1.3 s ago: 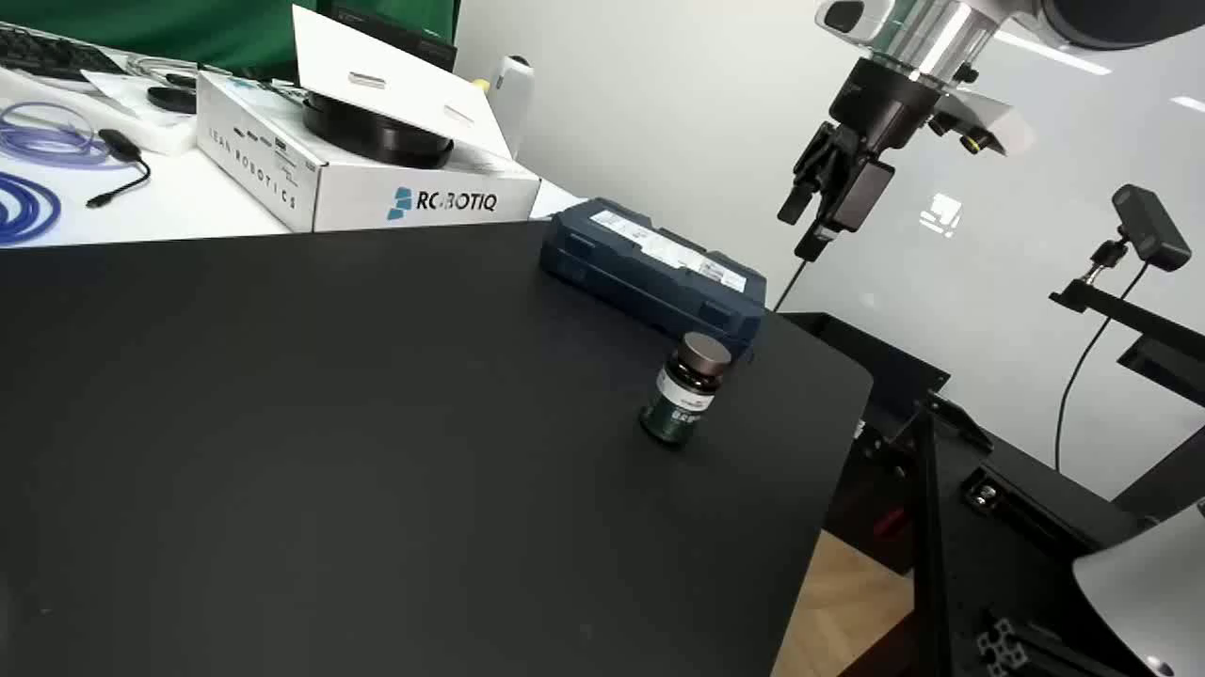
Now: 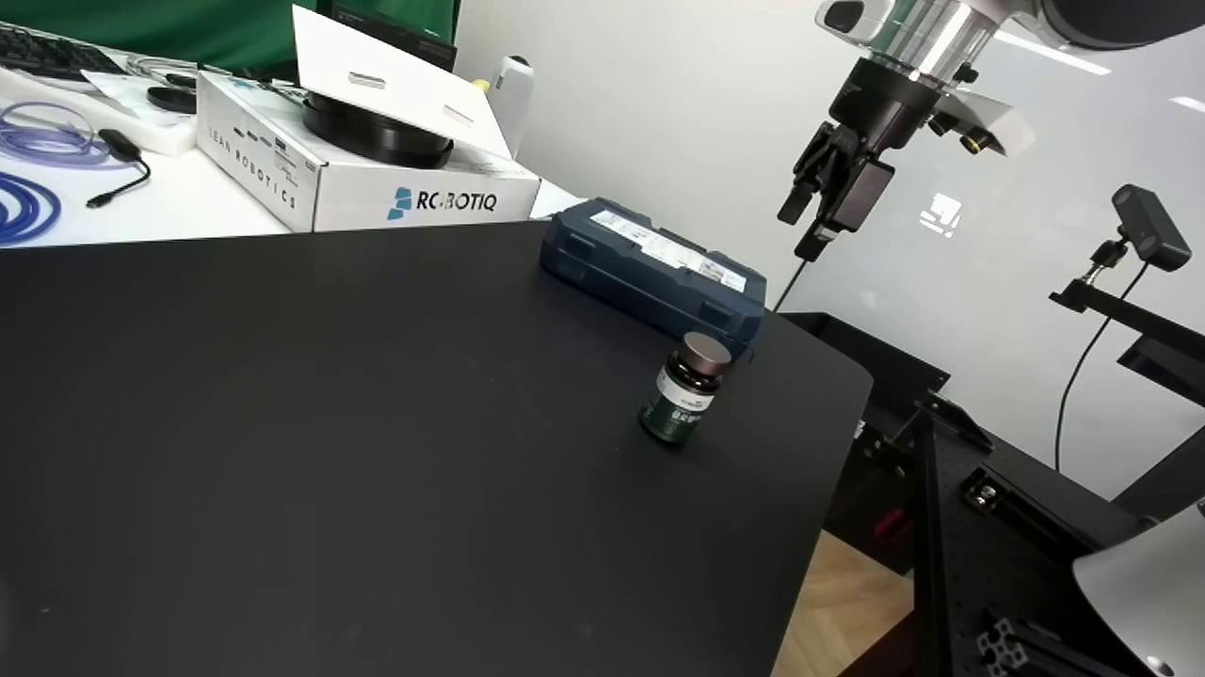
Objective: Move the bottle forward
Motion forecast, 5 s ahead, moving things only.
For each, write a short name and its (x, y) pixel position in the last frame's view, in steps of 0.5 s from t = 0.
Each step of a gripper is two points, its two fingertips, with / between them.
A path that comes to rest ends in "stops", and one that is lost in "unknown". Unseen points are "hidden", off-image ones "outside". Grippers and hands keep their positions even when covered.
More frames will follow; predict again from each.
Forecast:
dark green pill bottle: (683, 391) (683, 391) (683, 391) (683, 391) (683, 391) (683, 391) (683, 391) (683, 389) (672, 377) (641, 342) (588, 288)
gripper: (784, 220)/(800, 254) (755, 237)/(772, 275) (735, 273)/(754, 314) (721, 288)/(739, 329) (705, 304)/(724, 346) (699, 318)/(717, 360) (701, 325)/(718, 366) (692, 328)/(707, 368) (684, 334)/(692, 361) (651, 289)/(658, 317) (593, 222)/(601, 249)

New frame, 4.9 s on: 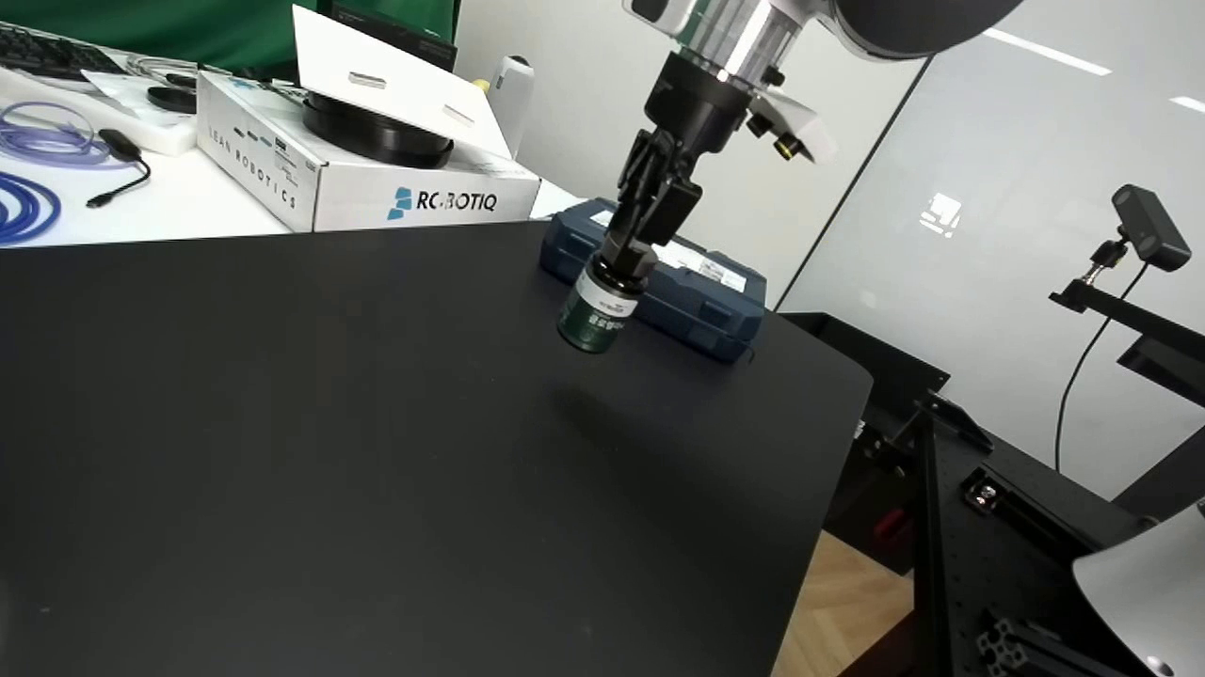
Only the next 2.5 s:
dark green pill bottle: (604, 297) (558, 277) (542, 283) (518, 287) (478, 297) (438, 307)
gripper: (612, 239)/(620, 266) (549, 214)/(559, 242) (547, 219)/(556, 246) (510, 223)/(518, 251) (453, 232)/(460, 262) (419, 242)/(428, 273)

